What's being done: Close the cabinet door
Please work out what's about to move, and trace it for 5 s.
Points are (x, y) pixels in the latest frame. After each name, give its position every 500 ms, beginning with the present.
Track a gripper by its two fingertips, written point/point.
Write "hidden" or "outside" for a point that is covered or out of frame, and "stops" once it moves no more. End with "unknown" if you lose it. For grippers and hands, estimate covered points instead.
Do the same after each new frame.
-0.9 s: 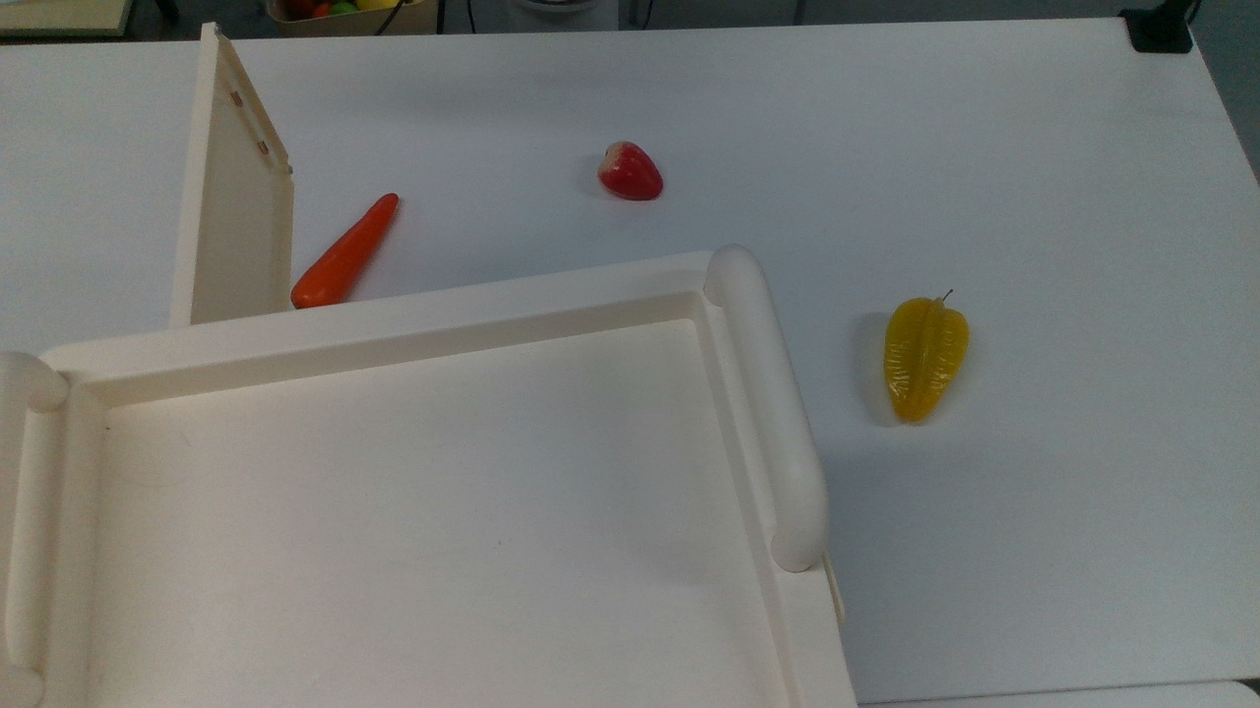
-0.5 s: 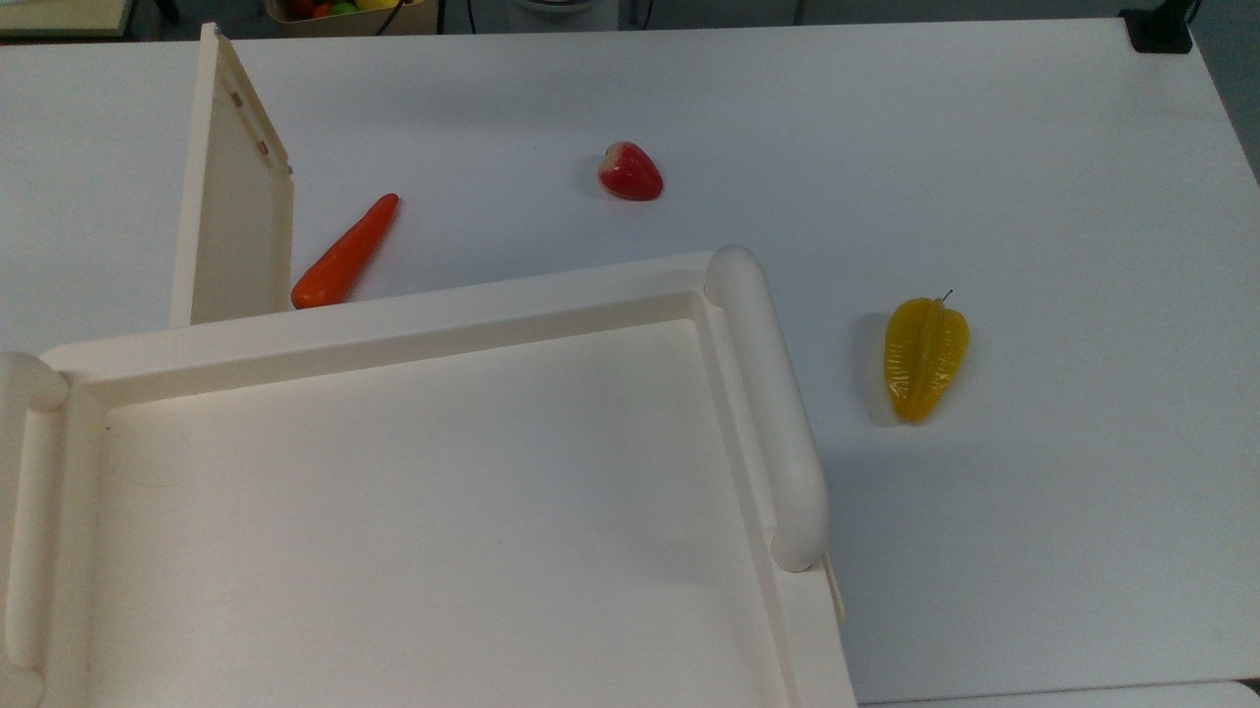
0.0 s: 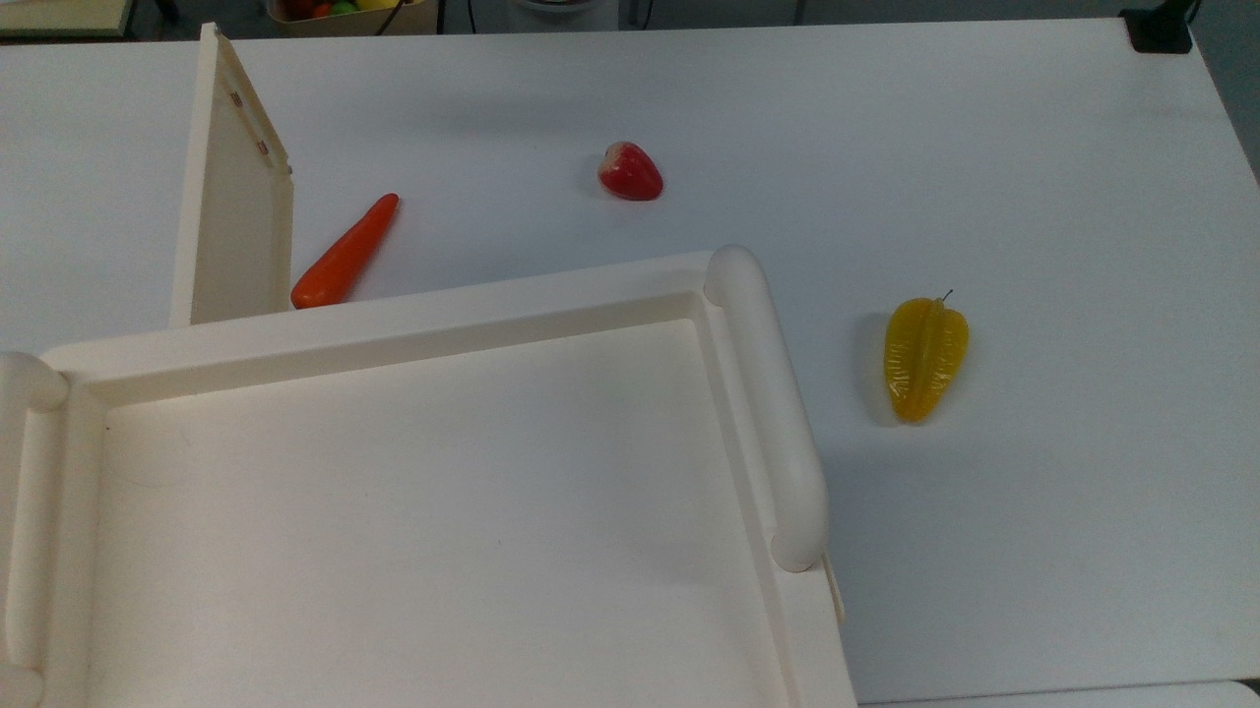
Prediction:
white cabinet door: (236, 212) (236, 212) (236, 212) (237, 213) (267, 223) (343, 259) (409, 291) hidden hidden hidden hidden
gripper: outside outside (127, 60)/(151, 54) (109, 135)/(128, 131) (221, 166)/(223, 165) (384, 196)/(385, 195) (510, 234)/(512, 233) (545, 312)/(548, 311) (566, 371)/(571, 370) (573, 351)/(580, 350) (450, 143)/(460, 143)

